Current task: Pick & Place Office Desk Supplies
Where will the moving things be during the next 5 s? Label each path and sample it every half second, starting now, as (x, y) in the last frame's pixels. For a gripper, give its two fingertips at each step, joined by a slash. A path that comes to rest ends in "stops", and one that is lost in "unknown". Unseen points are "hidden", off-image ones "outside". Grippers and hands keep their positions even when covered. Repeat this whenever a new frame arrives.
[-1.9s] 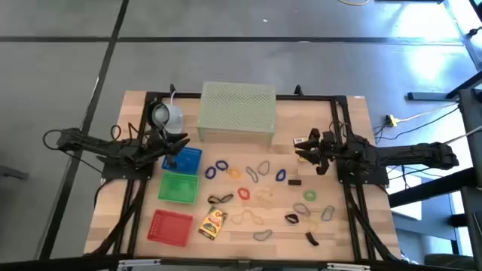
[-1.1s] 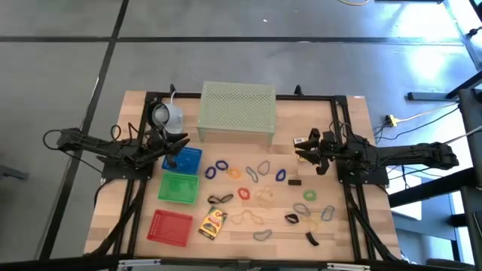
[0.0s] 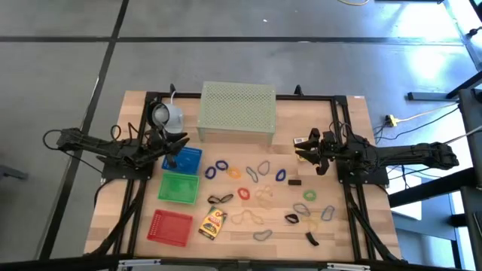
robot's left gripper: (188, 134)/(190, 139) (188, 134)/(190, 139) (186, 131)/(188, 135) (191, 142)/(192, 148) (194, 142)/(194, 148) (223, 159)/(223, 165) (237, 171)/(237, 178) (237, 177)/(238, 188) (233, 193)/(232, 205) (228, 193)/(227, 204) (226, 194)/(226, 202)

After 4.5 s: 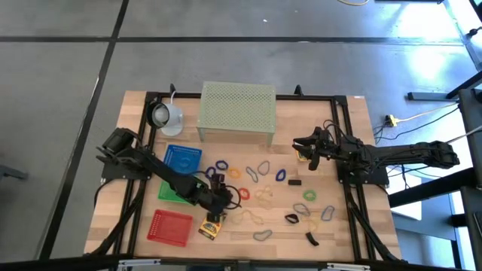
black hair tie: hidden hidden hidden hidden (253, 196) (245, 184) hidden hidden hidden hidden hidden
robot's left gripper: (229, 193)/(228, 204) (226, 194)/(226, 202) (226, 197)/(226, 198) (241, 194)/(241, 194) (249, 194)/(249, 194) (243, 181)/(243, 182) (207, 164)/(207, 164) (192, 159)/(192, 159) (188, 159)/(189, 161) (187, 158)/(190, 163) (215, 163)/(217, 170)

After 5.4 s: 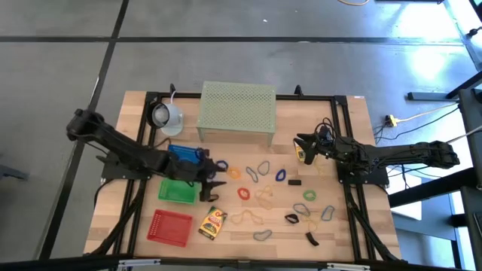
orange hair tie: (233, 173) (233, 173) (233, 173) (233, 173) (233, 173) (264, 170) (278, 170) (271, 173) hidden hidden hidden
robot's left gripper: (227, 172)/(227, 183) (232, 159)/(234, 170) (234, 169)/(234, 177) (236, 174)/(235, 181) (237, 176)/(237, 176) (278, 164)/(278, 164) (281, 170)/(281, 171) (247, 173)/(247, 174) (189, 181)/(189, 181) (183, 185)/(184, 186) (188, 188)/(189, 190)

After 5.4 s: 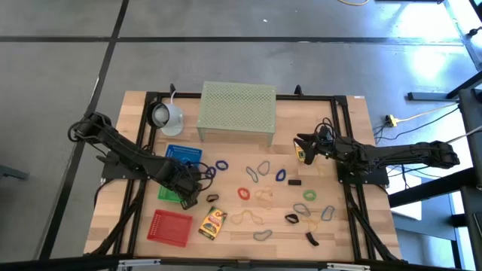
blue hair tie: (221, 165) hidden hidden hidden hidden hidden hidden (276, 196) (270, 191) hidden hidden
robot's left gripper: (189, 187)/(191, 192) (213, 172)/(215, 178) (221, 167)/(223, 175) (219, 166)/(221, 172) (221, 170)/(222, 172) (230, 174)/(230, 175) (272, 191)/(272, 191) (279, 202)/(279, 203) (254, 190)/(254, 191) (201, 183)/(201, 183) (181, 191)/(181, 192)

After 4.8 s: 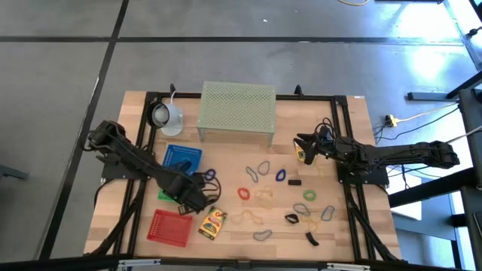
blue hair tie: (210, 174) (210, 174) (210, 174) hidden hidden hidden hidden hidden hidden hidden (248, 184)
robot's left gripper: (185, 188)/(185, 189) (179, 190)/(180, 192) (179, 190)/(181, 195) (203, 179)/(206, 184) (211, 172)/(215, 177) (209, 175)/(212, 181) (214, 177)/(215, 179) (236, 173)/(236, 173) (272, 178)/(272, 179) (269, 184)/(269, 185) (223, 193)/(223, 194)

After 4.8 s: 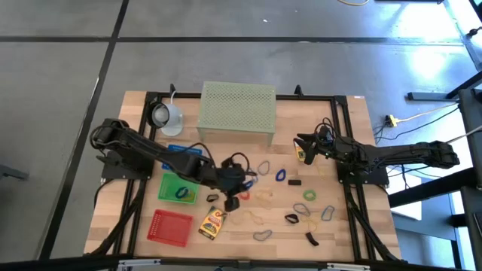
blue hair tie: (248, 184) hidden hidden hidden hidden hidden (187, 188) stops
black hair tie: (212, 198) (212, 198) (212, 198) (212, 198) (212, 198) (212, 198) hidden hidden hidden hidden (278, 181)
robot's left gripper: (246, 189)/(246, 190) (188, 187)/(188, 188) (184, 187)/(184, 187) (180, 190)/(180, 191) (180, 189)/(182, 193) (190, 188)/(193, 193) (222, 199)/(223, 205) (212, 194)/(212, 202) (214, 195)/(214, 198) (234, 186)/(234, 186) (281, 179)/(281, 180)

